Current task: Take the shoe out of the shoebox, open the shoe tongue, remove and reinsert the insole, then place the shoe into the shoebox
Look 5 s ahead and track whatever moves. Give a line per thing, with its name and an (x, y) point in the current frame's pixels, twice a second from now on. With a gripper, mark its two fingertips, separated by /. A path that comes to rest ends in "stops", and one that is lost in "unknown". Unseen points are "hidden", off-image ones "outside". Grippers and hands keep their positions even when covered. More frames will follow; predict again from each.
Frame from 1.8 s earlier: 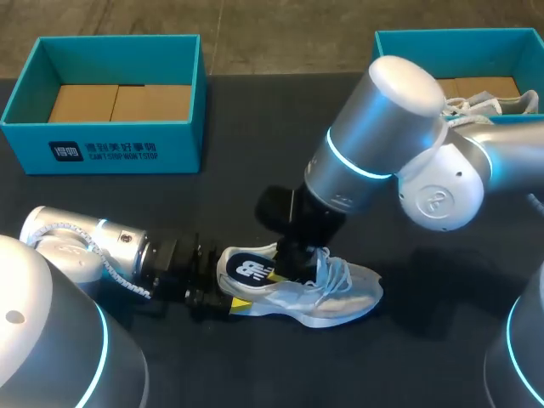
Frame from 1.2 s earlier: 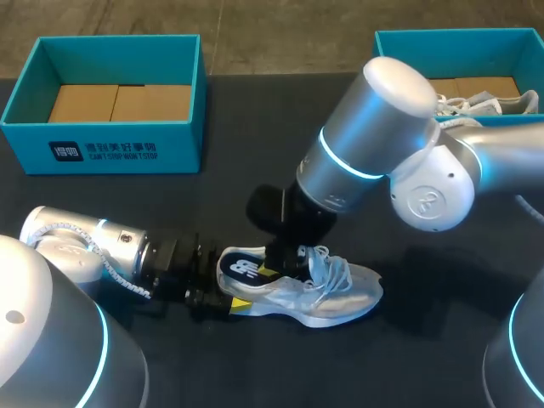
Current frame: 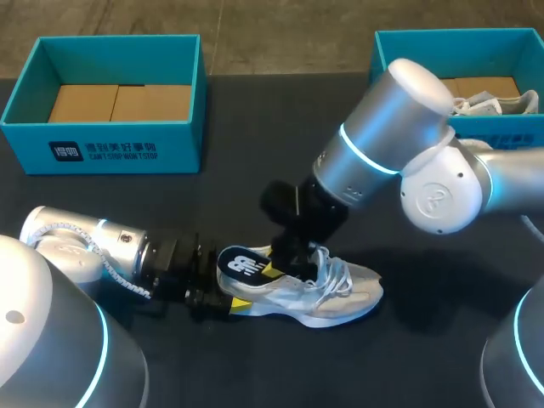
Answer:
black insole with white logo: (289, 280) (293, 283) (289, 281) (287, 280) (279, 271) (272, 259) (265, 247) (260, 232) (261, 199) (264, 174) (274, 165)
robot's right gripper: (267, 274)/(267, 266) (270, 279)/(270, 269) (264, 278)/(264, 266) (259, 273)/(259, 272) (254, 262)/(254, 261) (248, 250)/(248, 249) (240, 240)/(240, 239) (236, 213)/(236, 212) (239, 178)/(239, 177) (246, 155)/(246, 154) (256, 140)/(256, 138)

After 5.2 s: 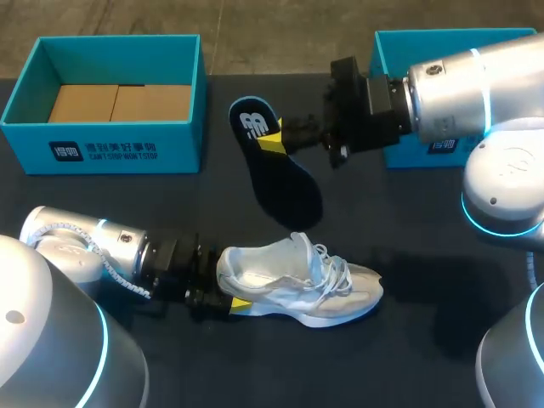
black insole with white logo: (277, 163) (284, 145) (318, 130) (337, 132) (355, 134) (374, 136) (378, 140) (382, 144) stops
robot's left gripper: (257, 269)/(251, 303) (257, 269)/(251, 303) (257, 269)/(251, 303) (257, 269)/(251, 303) (257, 269)/(251, 303) (257, 269)/(251, 303) (257, 269)/(251, 303) (255, 264)/(249, 302) (244, 259)/(237, 297) (221, 252)/(211, 290) (206, 243)/(191, 281)
robot's right gripper: (260, 142)/(260, 141) (269, 119)/(269, 117) (305, 102)/(305, 101) (337, 99)/(337, 98) (346, 104)/(346, 104) (365, 100)/(365, 100) (373, 110)/(373, 109) stops

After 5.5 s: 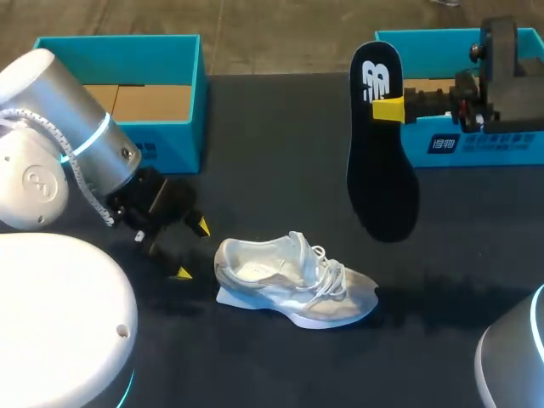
black insole with white logo: (382, 144) (382, 144) (382, 144) (382, 144) (382, 144) (382, 144) (382, 142) (392, 141) (405, 139) (412, 139) (412, 139)
robot's left gripper: (203, 238)/(188, 277) (206, 235)/(192, 273) (213, 237)/(200, 276) (220, 241)/(210, 280) (242, 224)/(233, 264) (261, 217)/(254, 257) (273, 214)/(268, 252) (281, 215)/(278, 252) (289, 223)/(285, 260) (293, 241)/(291, 258) (292, 252)/(291, 254)
robot's right gripper: (373, 110)/(373, 109) (373, 110)/(373, 109) (373, 110)/(373, 109) (373, 110)/(373, 109) (373, 110)/(373, 109) (373, 110)/(373, 109) (373, 110)/(373, 109) (390, 106)/(390, 105) (404, 105)/(404, 104) stops

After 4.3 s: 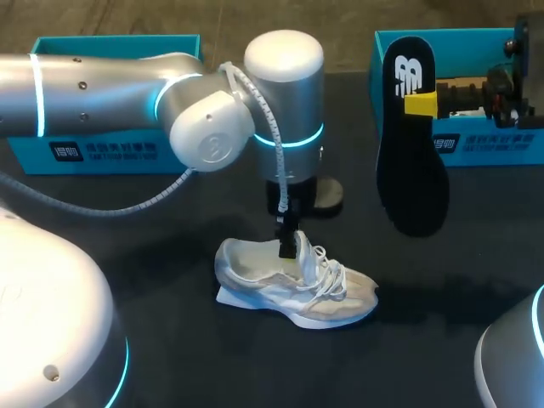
white and beige sneaker: (294, 284) (295, 281) (290, 272) (273, 265) (250, 274) (244, 289) (249, 302) (263, 326) (273, 328) (280, 324) (286, 322)
robot's left gripper: (292, 232)/(288, 261) (293, 251)/(293, 255) (288, 247)/(288, 249) (273, 241)/(272, 243) (251, 245)/(249, 246) (249, 259)/(246, 260) (253, 276)/(250, 276) (274, 298)/(271, 298) (284, 304)/(281, 303) (295, 303)/(293, 303) (305, 303)/(301, 303)

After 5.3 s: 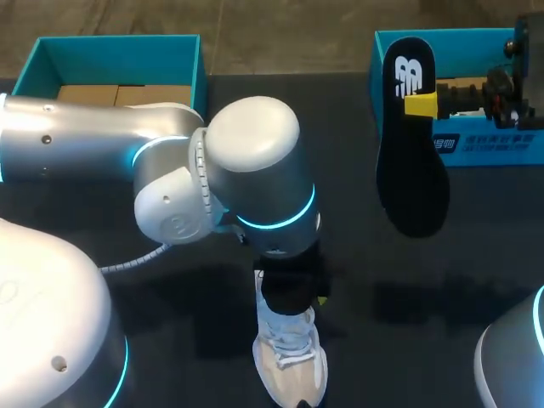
black insole with white logo: (412, 139) (412, 139) (412, 139) (412, 139) (412, 139) (412, 142) (394, 126) (380, 111) (362, 107) (343, 109) (331, 114)
robot's left gripper: (318, 299)/(298, 298) (335, 273)/(289, 279) (318, 241)/(273, 255) (290, 223)/(251, 245) (276, 190)/(249, 219) (260, 168)/(244, 198) (238, 143)/(234, 174) (233, 132)/(231, 163) (231, 129)/(230, 160) (232, 117)/(237, 149) (238, 116)/(243, 148)
robot's right gripper: (405, 105)/(405, 105) (405, 105)/(405, 105) (405, 105)/(405, 105) (405, 105)/(405, 105) (405, 105)/(405, 105) (404, 106)/(404, 105) (388, 89)/(388, 89) (367, 66)/(367, 66) (351, 62)/(351, 63) (325, 69)/(325, 70) (319, 63)/(319, 64)

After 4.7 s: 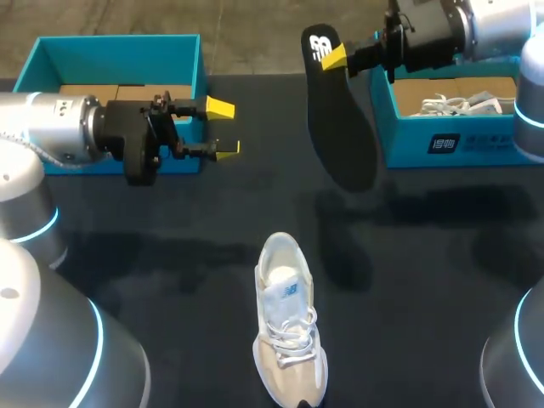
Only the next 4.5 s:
black insole with white logo: (337, 110) (326, 116) (315, 121) (306, 122) (305, 122) (305, 121) (306, 119) (306, 118) (278, 121) (250, 124)
robot's left gripper: (233, 114)/(238, 146) (245, 112)/(251, 144) (257, 107)/(264, 139) (270, 101)/(276, 135) (283, 106)/(286, 128) (295, 109)/(296, 125) (301, 117)/(301, 119) (301, 118)/(301, 120) (283, 121)/(283, 123) (248, 120)/(248, 123)
robot's right gripper: (322, 67)/(322, 68) (313, 68)/(313, 69) (305, 77)/(305, 78) (296, 77)/(296, 79) (295, 77)/(295, 78) (295, 77)/(295, 78) (295, 77)/(295, 78) (294, 72)/(296, 84) (302, 71)/(308, 113) (313, 86)/(319, 127)

